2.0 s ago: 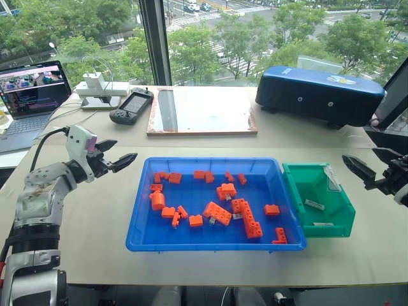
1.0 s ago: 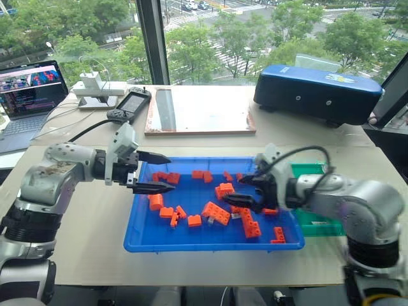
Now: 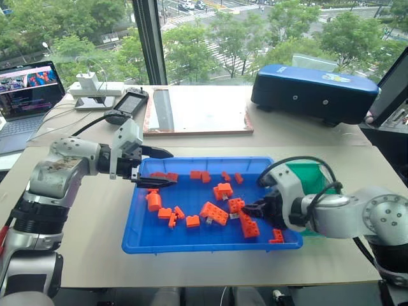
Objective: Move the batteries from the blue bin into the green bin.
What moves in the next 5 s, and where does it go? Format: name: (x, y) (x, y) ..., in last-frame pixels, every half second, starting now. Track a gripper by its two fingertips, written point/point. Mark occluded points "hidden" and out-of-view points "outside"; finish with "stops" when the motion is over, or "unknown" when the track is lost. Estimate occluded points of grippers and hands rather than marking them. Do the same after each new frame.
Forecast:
white battery: (239, 215) (237, 214) hidden hidden (238, 213) (238, 213) (238, 213) (243, 207) (273, 182) (315, 175) (310, 201)
long orange block: (244, 217) (237, 217) (235, 217) (234, 218) (254, 186) (253, 189) stops
wide orange block: (215, 214) (215, 215) (213, 217) (210, 219) stops
small orange block: (225, 188) (225, 188) (225, 188) (225, 188) (221, 180) (218, 177) stops
right gripper: (249, 205)/(241, 209) (245, 206)/(242, 208) (239, 208)/(236, 211) (233, 210)/(230, 214) (254, 180)/(251, 184) (259, 172)/(238, 181) (238, 193)/(222, 214) (237, 198)/(227, 219) (245, 169)/(242, 175) (273, 159)/(269, 167) (251, 172)/(243, 188)

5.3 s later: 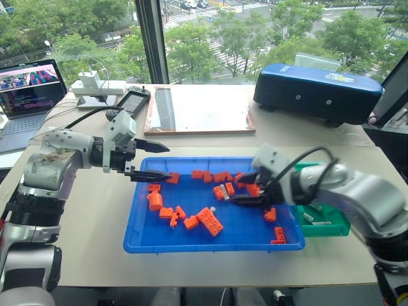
white battery: (224, 193) (224, 193) (224, 193) (223, 192) (223, 191) (222, 190) (222, 190) (226, 182) (266, 171) (311, 179) hidden
long orange block: (253, 189) (253, 189) (254, 189) (255, 187) (257, 183) stops
small orange block: (218, 193) (218, 193) (218, 193) (218, 193) (218, 193) (218, 193) (216, 192) (213, 196) (207, 204) stops
small orange block: (229, 189) (228, 189) (229, 187) (234, 188) (240, 191) (243, 192) (242, 192) hidden (242, 192) stops
left gripper: (170, 150)/(173, 177) (169, 154)/(172, 180) (168, 158)/(173, 184) (168, 159)/(173, 185) (168, 158)/(173, 185) (168, 158)/(173, 184) (167, 158)/(173, 185) (168, 158)/(174, 184) (173, 156)/(177, 182) stops
right gripper: (237, 180)/(228, 200) (228, 177)/(223, 197) (228, 177)/(225, 197) (226, 178)/(225, 197) (225, 176)/(223, 195) (224, 176)/(220, 195) (223, 182)/(217, 197) (227, 181)/(224, 188) (269, 171)/(266, 176) (317, 165)/(306, 176) (265, 166)/(249, 186)

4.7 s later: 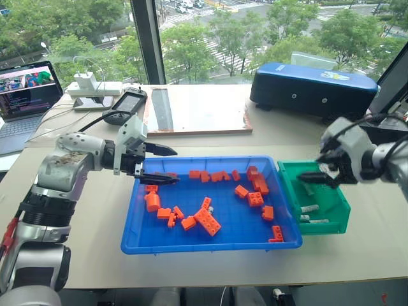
wide orange block: (209, 221) (209, 221) (209, 221) (213, 224) (217, 227) (219, 228) (219, 228) (219, 228) (224, 223) (242, 194) (249, 187)
small orange block: (207, 204) (207, 204) (206, 204) (203, 209) (204, 213) stops
right gripper: (316, 160)/(297, 177) (231, 170)/(217, 192) (207, 200)/(191, 219) (200, 211)/(195, 217) (205, 193)/(203, 196) (219, 194)/(217, 204) (222, 215)/(225, 238) (220, 211)/(222, 238) (228, 212)/(230, 233) (249, 183)/(245, 201) (248, 176)/(241, 197)

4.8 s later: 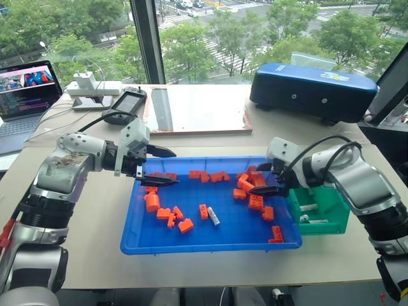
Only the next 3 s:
white battery: (214, 216) (214, 216) (214, 216) (242, 188) (292, 163) (299, 183) (305, 198)
left gripper: (177, 156)/(179, 182) (176, 159)/(177, 186) (176, 163)/(175, 191) (177, 162)/(177, 189) (183, 156)/(182, 183) (181, 146)/(182, 173) (173, 128)/(182, 152)
right gripper: (256, 168)/(249, 191) (237, 188)/(229, 206) (217, 207)/(208, 221) (244, 186)/(241, 191) (298, 156)/(293, 162) (324, 144)/(306, 156) (354, 127)/(326, 145)

